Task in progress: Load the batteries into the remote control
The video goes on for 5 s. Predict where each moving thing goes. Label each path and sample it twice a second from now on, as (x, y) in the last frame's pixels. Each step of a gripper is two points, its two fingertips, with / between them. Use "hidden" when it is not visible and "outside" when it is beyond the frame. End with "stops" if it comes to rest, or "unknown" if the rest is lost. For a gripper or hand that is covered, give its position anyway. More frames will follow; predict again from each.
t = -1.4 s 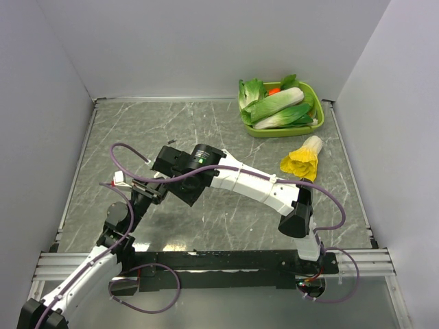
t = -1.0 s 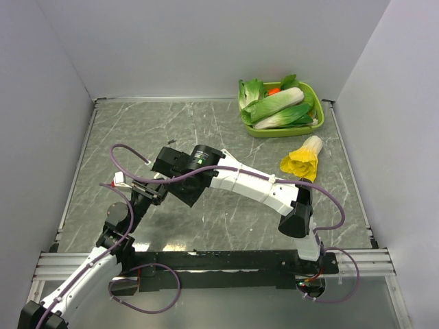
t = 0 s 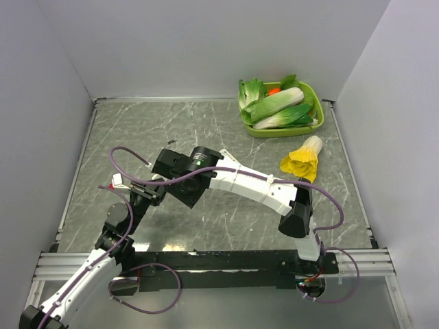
white remote control: (173, 190) (173, 190) (173, 190) (173, 190) (172, 190) (174, 189) (177, 190) (181, 191) (182, 192) stops
robot's left gripper: (170, 177)/(170, 175) (170, 177)/(170, 175) (170, 177)/(170, 175) (170, 177)/(169, 175) (170, 176)/(169, 174) (171, 176)/(170, 174) (172, 175)/(172, 173) (177, 177)/(177, 175) (178, 180)/(178, 177) stops

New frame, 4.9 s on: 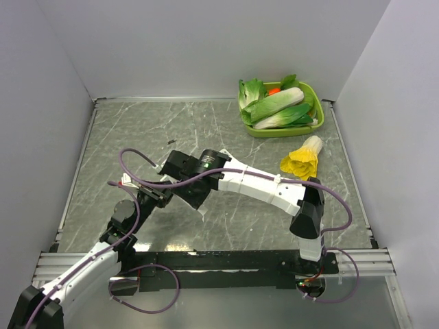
white remote control: (184, 195) (183, 195) (181, 195) (181, 193) (181, 191) (180, 190) stops
robot's right gripper: (195, 205)/(198, 200) (194, 204)/(197, 199) (193, 202)/(196, 198) (193, 201)/(197, 196) (190, 200)/(194, 195) (190, 193)/(190, 193) (190, 192)/(190, 192) (187, 191)/(189, 188) (186, 187)/(192, 179) (184, 192)/(193, 181) (183, 194)/(193, 184)

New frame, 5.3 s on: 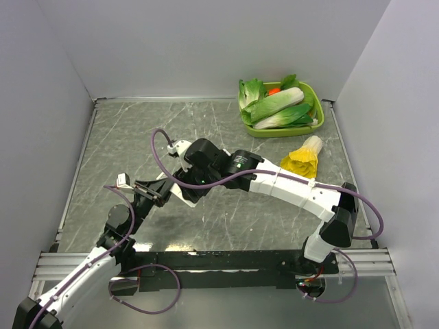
white remote control: (177, 190) (177, 190) (178, 192) (181, 195) (182, 197) (182, 197) (182, 198) (184, 199) (184, 200) (181, 200) (177, 198)
robot's left gripper: (175, 178)/(174, 175) (175, 178)/(174, 176) (177, 180)/(176, 178) (182, 185)/(181, 183) (182, 186)/(182, 184) (182, 186)/(181, 184) (182, 186)/(181, 184) (185, 189)/(185, 187) (185, 190)/(185, 188) (184, 189)/(184, 187) (177, 187)/(177, 185)
robot's right gripper: (184, 197)/(193, 186) (183, 197)/(193, 185) (195, 200)/(199, 179) (204, 223)/(197, 201) (198, 226)/(190, 206) (198, 225)/(190, 206) (197, 225)/(190, 208) (198, 226)/(191, 211) (194, 222)/(190, 212) (192, 221)/(188, 212) (188, 221)/(184, 213)

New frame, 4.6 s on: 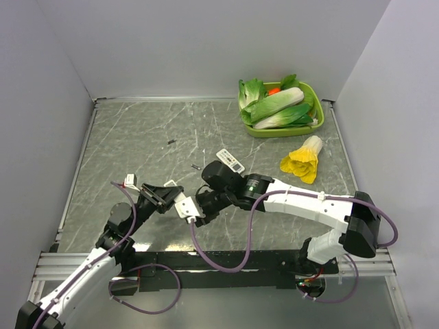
white remote control: (180, 199) (176, 198) (176, 198) (176, 199) (176, 197) (176, 195) (175, 194) (173, 192) stops
robot's left gripper: (182, 189)/(182, 186) (176, 186)/(175, 184) (175, 187)/(175, 185) (175, 187)/(175, 185) (176, 184)/(175, 182) (175, 182)/(174, 180) (174, 180)/(173, 178) (173, 179)/(172, 177) (169, 177)/(168, 175) stops
robot's right gripper: (191, 221)/(186, 212) (188, 221)/(184, 213) (188, 222)/(184, 213) (187, 222)/(184, 213) (186, 226)/(180, 210) (184, 214)/(187, 183) (182, 200)/(199, 190) (181, 202)/(190, 199) (182, 200)/(185, 199) (181, 200)/(184, 199) (178, 200)/(186, 194)

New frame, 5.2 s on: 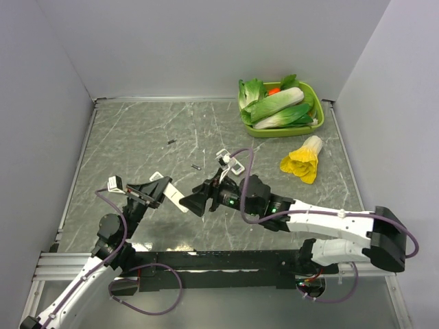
white remote control: (170, 192) (178, 196) (182, 198) (183, 199) (183, 199) (183, 199) (183, 200) (181, 195) (170, 192) (165, 193) (164, 194)
robot's left gripper: (169, 178)/(168, 176) (178, 184)/(177, 182) (184, 185)/(184, 183) (185, 186)/(185, 184) (186, 185)/(186, 184) (187, 185)/(186, 184) (186, 187)/(186, 185) (181, 180)/(183, 178) (164, 179)/(168, 177) (157, 182)/(162, 182) (153, 183)/(168, 188)
robot's right gripper: (180, 199)/(192, 189) (197, 216)/(199, 188) (202, 221)/(198, 206) (198, 224)/(194, 211) (197, 224)/(193, 213) (194, 221)/(191, 214) (191, 220)/(190, 215) (196, 215)/(197, 186) (204, 204)/(220, 188) (230, 194)/(250, 185) (240, 193)/(260, 186)

